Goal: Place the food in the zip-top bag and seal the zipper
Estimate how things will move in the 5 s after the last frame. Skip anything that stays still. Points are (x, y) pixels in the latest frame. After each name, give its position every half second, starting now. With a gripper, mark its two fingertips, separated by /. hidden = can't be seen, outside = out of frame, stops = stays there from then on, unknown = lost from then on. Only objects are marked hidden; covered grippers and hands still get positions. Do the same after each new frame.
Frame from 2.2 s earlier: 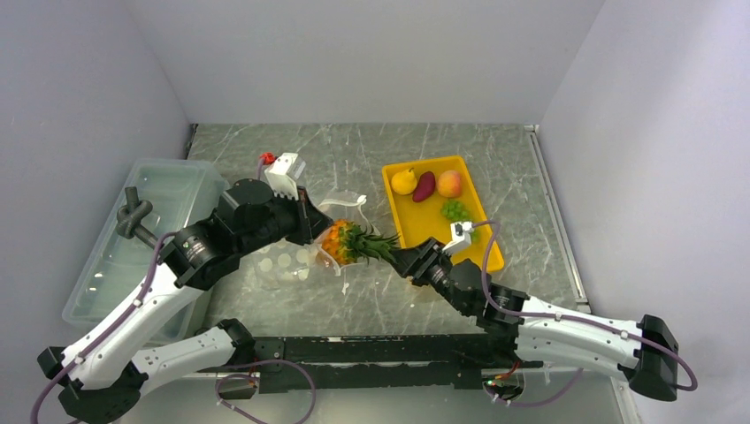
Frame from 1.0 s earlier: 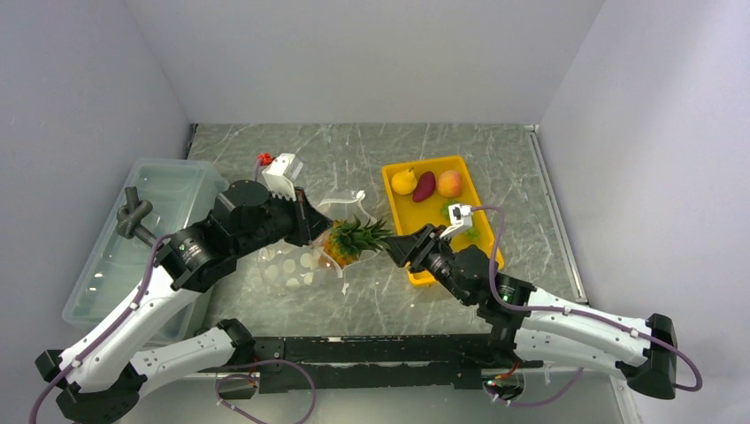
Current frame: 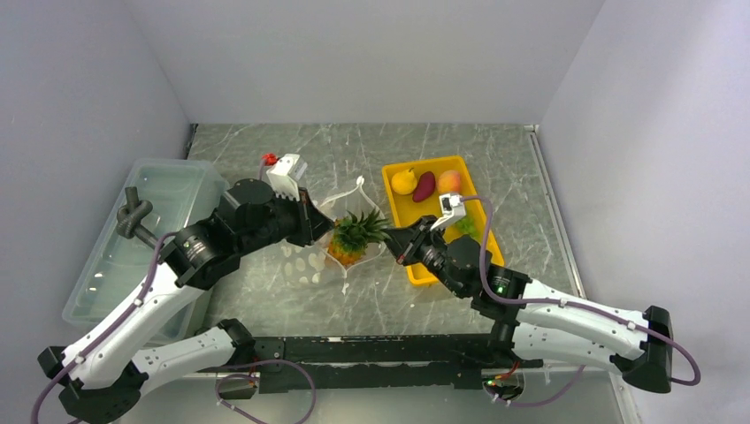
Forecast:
clear zip-top bag: (332, 240) (342, 232) (346, 235) (351, 231) (354, 227) (351, 230) (350, 239) (349, 243) stops
toy pineapple: (354, 237) (338, 247) (340, 253) (347, 248) (350, 240) (349, 242) (346, 252) (344, 255) stops
robot's right gripper: (380, 229)/(380, 229) (379, 225)/(379, 225) (375, 229)/(376, 229) (376, 223)/(376, 223) (376, 225)/(385, 222) (385, 206)/(410, 200) (415, 185)/(444, 183) (414, 177)/(441, 177) (401, 169)/(426, 169) (402, 172)/(423, 172) (401, 171)/(418, 171)

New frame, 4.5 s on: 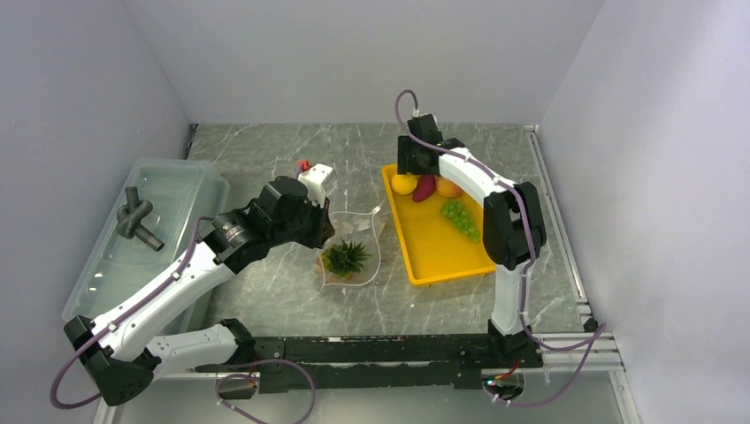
yellow lemon: (403, 182) (403, 182) (403, 182) (410, 177) (408, 176) (406, 188) (372, 210) (353, 215) (348, 214) (348, 219) (346, 237)
robot's right gripper: (402, 172)/(423, 172) (401, 171)/(418, 171) (405, 174)/(413, 174) (412, 172)/(415, 172) (414, 168)/(419, 168) (419, 184)/(425, 182) (383, 205)/(388, 202) (361, 208)/(366, 205) (355, 208)/(360, 205) (353, 211)/(358, 208) (351, 222)/(356, 218)

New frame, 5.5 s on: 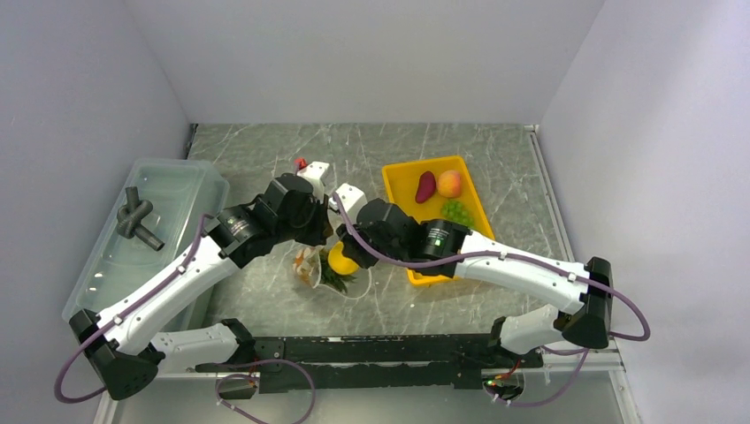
clear zip-top bag: (334, 258) (332, 257) (334, 254) (336, 254) (336, 253) (338, 253) (343, 251) stops
toy pineapple: (323, 268) (325, 261) (328, 265) (330, 266) (331, 266) (333, 265) (338, 262) (341, 263) stops
yellow lemon: (343, 258) (341, 272) (346, 247) (348, 241) (349, 238) hidden (342, 239) (343, 237) (347, 239) stops
robot's right gripper: (346, 250)/(350, 246) (343, 264)/(347, 259) (352, 236)/(357, 232) (353, 232)/(358, 229) (353, 232)/(358, 229) (357, 232)/(363, 230) (349, 223)/(370, 216) (360, 213)/(383, 207) (395, 200)/(422, 197) (422, 188)/(453, 188) (432, 179)/(466, 181)

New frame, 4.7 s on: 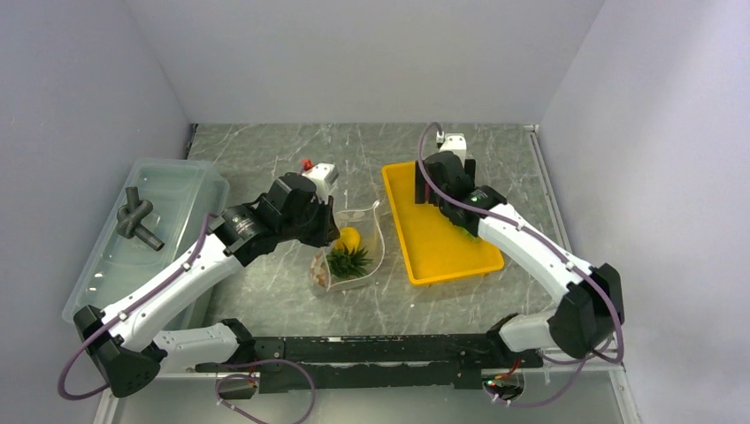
orange peach: hidden (450, 184) (450, 184) (450, 184) (449, 184) (448, 179) hidden hidden hidden (407, 177) (388, 199)
robot's right gripper: (425, 188)/(457, 188) (432, 177)/(464, 180) (433, 180)/(463, 183) (436, 177)/(464, 180) (437, 182)/(459, 185) (437, 181)/(458, 184) (442, 162)/(464, 166) (443, 159)/(465, 163) (437, 159)/(460, 161) (401, 182)/(422, 177) (385, 209)/(401, 195)

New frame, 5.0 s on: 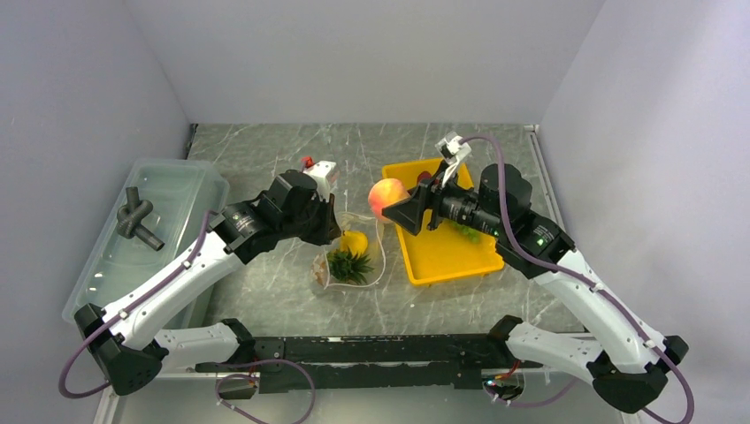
yellow lemon: (353, 242) (353, 242) (353, 242) (348, 242) (349, 240) hidden hidden hidden (351, 243) (346, 242) (338, 240)
orange peach: (388, 199) (366, 226) (361, 236) (362, 232) (362, 229) (359, 232) (355, 236) (359, 242) (366, 246) (361, 242) (353, 242)
robot's left gripper: (340, 232)/(340, 232) (339, 233)/(339, 233) (339, 233)/(339, 233) (340, 233)/(340, 233) (341, 234)/(341, 234) (340, 233)/(340, 233) (340, 234)/(340, 234) (339, 234)/(339, 234) (339, 234)/(339, 234) (331, 232)/(331, 232) (320, 226)/(320, 226)
robot's right gripper: (384, 209)/(401, 195) (363, 238)/(376, 220) (354, 250)/(370, 232) (354, 238)/(375, 222) (354, 228)/(377, 216) (349, 222)/(373, 211) (345, 221)/(375, 209) (352, 214)/(383, 201) (377, 201)/(410, 190) (410, 183)/(443, 179) (413, 188)/(443, 186)

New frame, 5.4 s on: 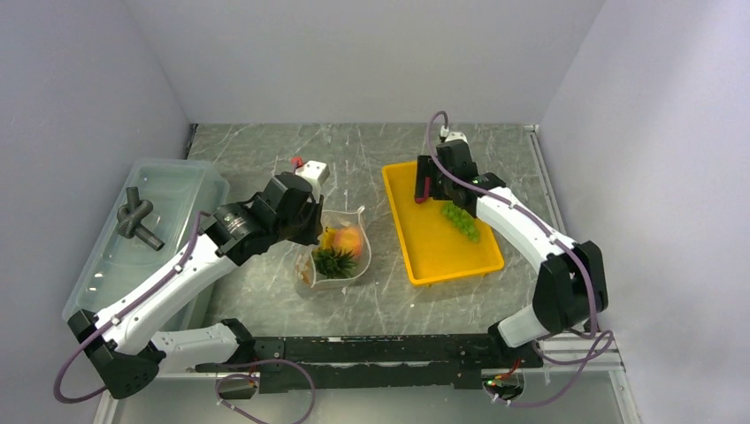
purple sweet potato: (423, 186) (423, 186) (423, 186) (423, 186) (423, 189) (427, 181) (420, 175) (404, 176) (384, 193) (367, 216) (358, 238)
robot's right gripper: (418, 189)/(446, 190) (416, 191)/(442, 193) (413, 182)/(437, 185) (415, 181)/(435, 184) (418, 183)/(432, 185) (422, 174)/(437, 176) (424, 164)/(439, 167) (400, 170)/(417, 167) (379, 188)/(394, 182) (362, 213)/(375, 205) (353, 236)/(365, 226)

